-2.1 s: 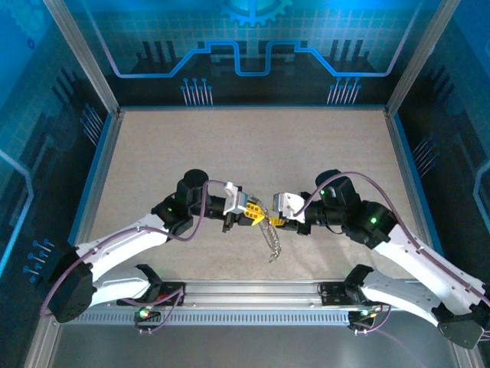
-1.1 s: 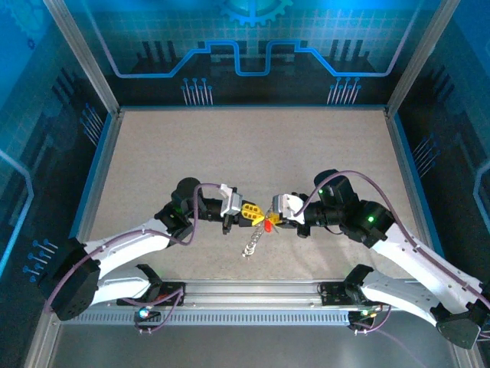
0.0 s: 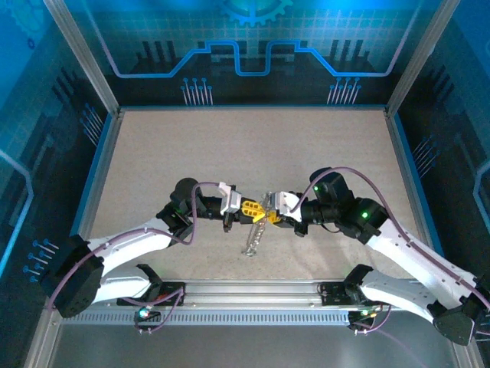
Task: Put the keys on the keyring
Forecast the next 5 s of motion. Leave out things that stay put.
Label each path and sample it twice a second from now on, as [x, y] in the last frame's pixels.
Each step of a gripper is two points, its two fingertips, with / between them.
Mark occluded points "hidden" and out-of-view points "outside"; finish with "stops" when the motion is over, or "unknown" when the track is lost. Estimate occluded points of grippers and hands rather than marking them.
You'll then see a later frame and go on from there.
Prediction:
large metal keyring: [259, 224] [261, 223] [262, 222] [263, 221] [263, 219] [264, 219] [266, 219] [266, 218] [263, 219] [268, 220] [266, 223]
black-headed key: [248, 252] [243, 251] [247, 252] [254, 254] [255, 251] [258, 249] [265, 250] [268, 249] [256, 249] [267, 250] [262, 253]
robot's right gripper: [269, 218]/[269, 218] [268, 217]/[268, 214] [267, 219]/[268, 215] [268, 217]/[269, 213] [267, 217]/[268, 211] [268, 213]/[269, 209] [268, 211]/[269, 205] [270, 212]/[271, 208] [270, 211]/[270, 210] stops

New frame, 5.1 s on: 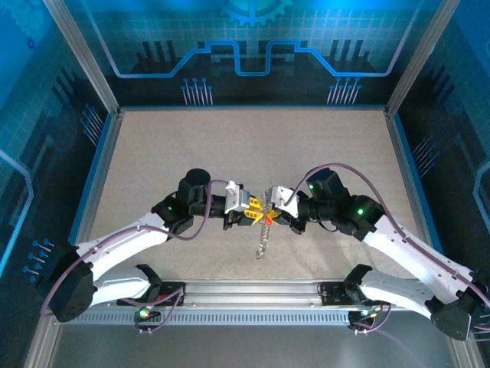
black-headed key: [260, 254] [248, 251] [257, 252] [260, 251] [256, 251] [253, 249] [257, 248] [260, 249] [259, 250] [258, 250] [255, 249]

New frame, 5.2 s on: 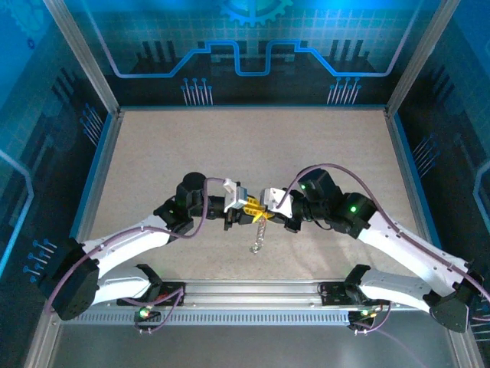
black-headed key: [254, 249] [257, 250] [260, 245] [254, 245] [254, 245] [248, 244] [243, 246] [251, 250] [259, 254] [257, 256] [253, 254]
robot's left gripper: [263, 208]/[263, 213] [263, 210]/[263, 210] [264, 204]/[264, 205] [264, 204]/[264, 204] [264, 205]/[264, 205] [266, 206]/[266, 206] [267, 206]/[267, 207] [268, 213]/[268, 215] [267, 217]/[267, 218] [266, 214]/[266, 214] [266, 209]/[266, 209]
robot's right gripper: [265, 213]/[265, 213] [268, 214]/[269, 209] [271, 216]/[272, 209] [272, 214]/[273, 207] [270, 209]/[270, 206] [268, 210]/[268, 207] [268, 210]/[268, 210] stops

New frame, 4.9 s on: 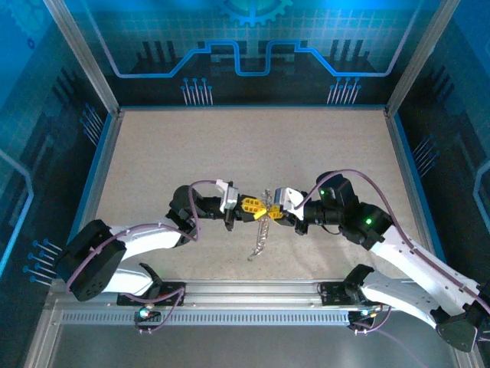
black-headed key: [253, 256] [247, 247] [250, 246] [265, 249] [256, 251] [268, 255] [265, 253] [275, 247] [244, 262] [256, 261] [254, 251]
robot's left gripper: [266, 209]/[266, 209] [266, 209]/[266, 209] [265, 208]/[265, 208] [265, 207]/[265, 208] [265, 207]/[265, 208] [265, 207]/[265, 208] [265, 207]/[265, 210] [263, 209]/[263, 215] [260, 215]/[260, 218] stops

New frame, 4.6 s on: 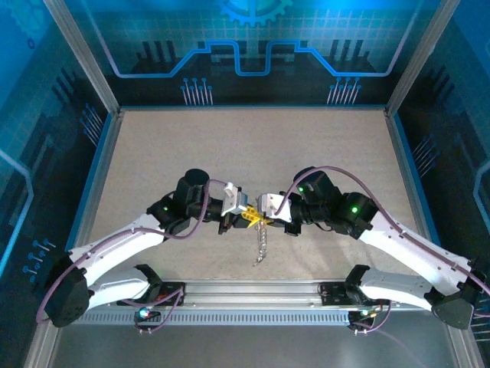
large metal keyring: [261, 228] [261, 222] [261, 220] [261, 222] [258, 221] [259, 224] [262, 222] [265, 216] stops
yellow-headed key: [255, 221] [255, 219] [256, 217] [255, 217] [254, 216] [255, 215] [256, 214] [258, 213] stops
red-headed key: [262, 222] [263, 220] [263, 218] [263, 218] [262, 218] [255, 221] [252, 222] [266, 217] [269, 214] stops
black-headed key: [258, 261] [253, 251] [249, 251] [254, 255] [250, 253] [252, 256] [256, 254] [254, 246] [262, 248] [257, 248] [253, 246]
robot's left gripper: [259, 219]/[259, 219] [260, 216]/[260, 217] [261, 213]/[261, 214] [260, 214]/[260, 214] [259, 212]/[259, 213] [261, 211]/[261, 212] [263, 211]/[263, 212] [264, 209]/[264, 209] [265, 206]/[265, 207] stops
robot's right gripper: [264, 218]/[264, 218] [272, 218]/[272, 210] [270, 221]/[270, 212] [267, 216]/[268, 210] [267, 212]/[267, 212] [264, 211]/[264, 211] [271, 210]/[272, 206] [275, 217]/[276, 210] [272, 219]/[273, 211] [268, 223]/[271, 214] [269, 212]/[270, 208]

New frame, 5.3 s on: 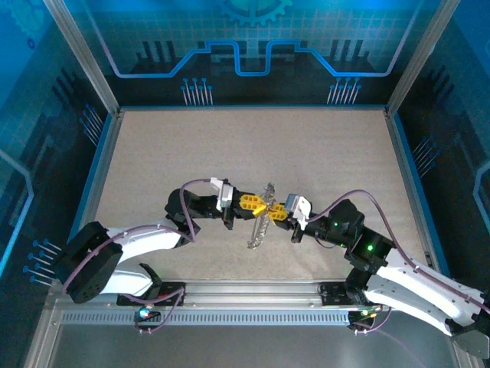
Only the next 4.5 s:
large metal keyring: [262, 215] [264, 217] [264, 220] [262, 219] [261, 214] [266, 204] [267, 192] [279, 180] [255, 199] [243, 214]
yellow-headed key: [260, 209] [260, 211] [259, 214] [257, 216] hidden [256, 219] hidden hidden hidden hidden
red-headed key: [269, 211] [270, 210] [269, 210] [267, 212] hidden hidden hidden [259, 176] [229, 202] [224, 222]
black-headed key: [251, 245] [253, 247] [255, 251] [257, 251] [258, 247] [274, 232] [279, 217] [298, 199] [271, 216] [260, 230]
robot's left gripper: [266, 205]/[266, 206] [265, 207]/[265, 208] [264, 210]/[264, 211] [261, 212]/[261, 212] [259, 206]/[259, 206] [254, 196]/[259, 212] [227, 186]/[244, 207] [186, 191]/[212, 195] [163, 200]/[187, 190] [165, 203]/[187, 191]
robot's right gripper: [269, 211]/[269, 211] [271, 210]/[271, 210] [275, 208]/[275, 208] [276, 208]/[276, 208] [274, 199]/[274, 199] [271, 182]/[271, 181] [277, 169]/[277, 169] [288, 158]/[288, 158] [264, 177]/[264, 177] [251, 196]/[251, 196]

